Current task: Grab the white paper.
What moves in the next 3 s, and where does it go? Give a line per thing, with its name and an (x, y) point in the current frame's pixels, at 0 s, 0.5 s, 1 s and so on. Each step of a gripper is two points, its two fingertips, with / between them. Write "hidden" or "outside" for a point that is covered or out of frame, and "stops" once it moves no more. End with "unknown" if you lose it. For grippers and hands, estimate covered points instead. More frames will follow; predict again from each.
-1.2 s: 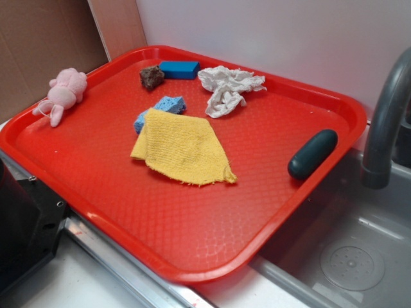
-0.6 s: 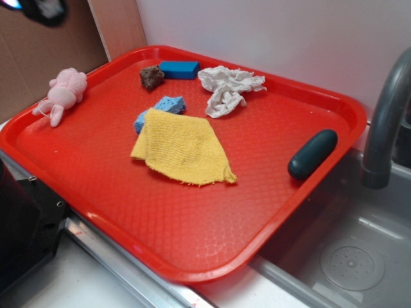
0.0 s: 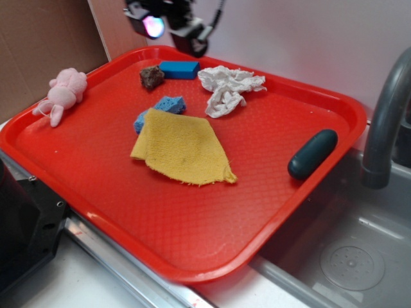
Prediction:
crumpled white paper: (229, 89) (229, 89) (233, 91) (237, 93) (176, 72) (92, 31) (45, 9)
black robot gripper: (149, 36)/(190, 54) (187, 66)/(234, 80) (206, 80)/(240, 90) (225, 94)/(245, 100) (155, 70)/(172, 75) (76, 30)/(94, 33) outside

